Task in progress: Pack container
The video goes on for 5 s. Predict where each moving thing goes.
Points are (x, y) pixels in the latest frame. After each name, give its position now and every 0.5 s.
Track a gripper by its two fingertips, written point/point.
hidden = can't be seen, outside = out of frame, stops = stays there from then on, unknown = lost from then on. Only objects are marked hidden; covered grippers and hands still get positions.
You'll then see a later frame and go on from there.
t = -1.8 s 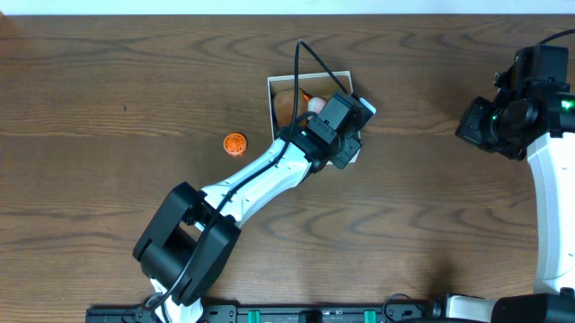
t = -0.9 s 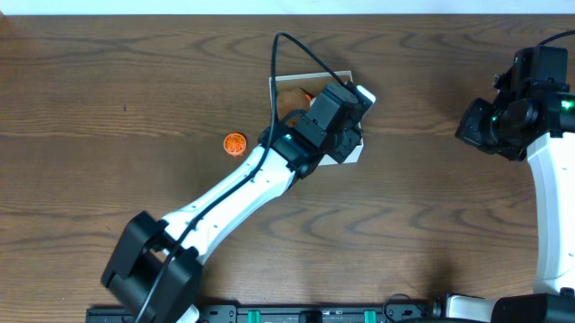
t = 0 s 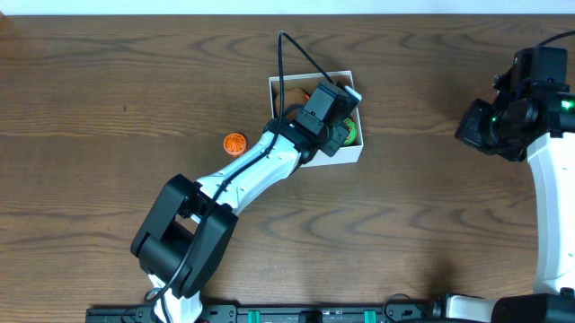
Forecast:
white cardboard box: (315, 118) (315, 118) (325, 118) stops
green ball with red spots: (343, 131) (344, 131) (354, 130) stops
robot's left gripper: (333, 122)/(335, 124) (339, 115)/(341, 117) (352, 131)/(354, 133) (348, 127)/(355, 133) (278, 127)/(300, 139) (206, 122)/(240, 122) (218, 135)/(250, 135) (220, 144)/(249, 144) (224, 145)/(245, 146) (219, 135)/(242, 135) (260, 107)/(283, 112)
robot's right gripper: (466, 135)/(466, 135) (466, 135)/(466, 135) (466, 135)/(466, 135) (466, 135)/(466, 135) (467, 130)/(467, 130) (449, 122)/(484, 139) stops

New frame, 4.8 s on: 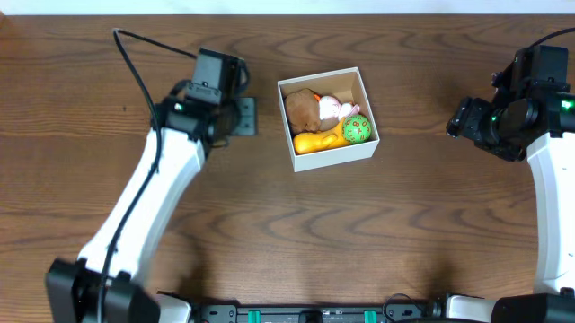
white cardboard box: (328, 118) (328, 118) (328, 118) (328, 118) (328, 118) (328, 118) (330, 119) (331, 119) (331, 119) (327, 119) (314, 118)
small round orange toy: hidden hidden hidden hidden hidden hidden hidden (332, 117) (332, 118) (329, 118) (317, 118)
green ball with red spots: (357, 129) (357, 129) (357, 129) (357, 129) (357, 129) (357, 129) (359, 129) (359, 129) (359, 129) (355, 131) (340, 133)
robot's left gripper: (230, 112)/(253, 113) (293, 105)/(315, 112) (295, 114)/(316, 121) (295, 114)/(316, 121) (293, 111)/(313, 119) (312, 103)/(331, 114) (313, 102)/(346, 125) (287, 82)/(330, 110) (180, 130)/(230, 136) (170, 135)/(220, 138) (170, 135)/(220, 138)
robot's right gripper: (449, 124)/(484, 140) (449, 125)/(484, 141) (449, 125)/(484, 141) (449, 125)/(484, 141) (449, 125)/(484, 141) (449, 125)/(484, 141) (448, 126)/(484, 142) (450, 123)/(474, 131) (403, 125)/(403, 125) (379, 129)/(379, 129) (359, 123)/(359, 123)

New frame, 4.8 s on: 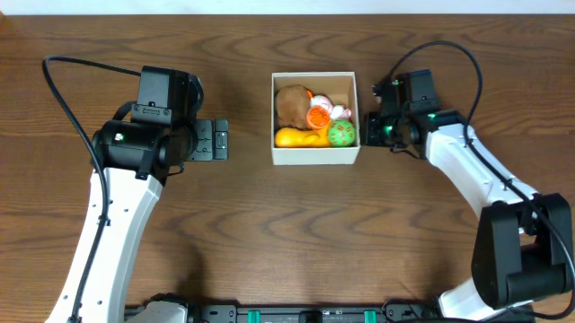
robot's left gripper: (170, 135)/(220, 138) (162, 136)/(213, 137) (86, 149)/(149, 134) (88, 153)/(149, 137) stops
robot's right gripper: (357, 130)/(357, 130) (396, 103)/(396, 103) (452, 129)/(478, 123) (434, 142)/(499, 128) (428, 152)/(491, 138) (434, 149)/(499, 137) (441, 176)/(500, 176) (424, 196)/(476, 196) (416, 203)/(465, 202) (414, 203)/(463, 203) (413, 206)/(461, 206)

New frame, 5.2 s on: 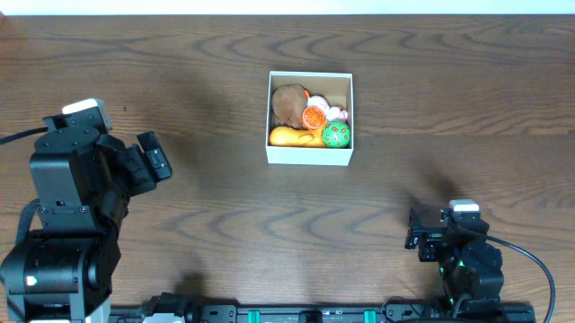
robot's left gripper: (88, 153)/(149, 137) (88, 153)/(149, 137) (92, 152)/(153, 137) (80, 143)/(142, 125) (113, 176)/(165, 161) (130, 190)/(178, 177) stops

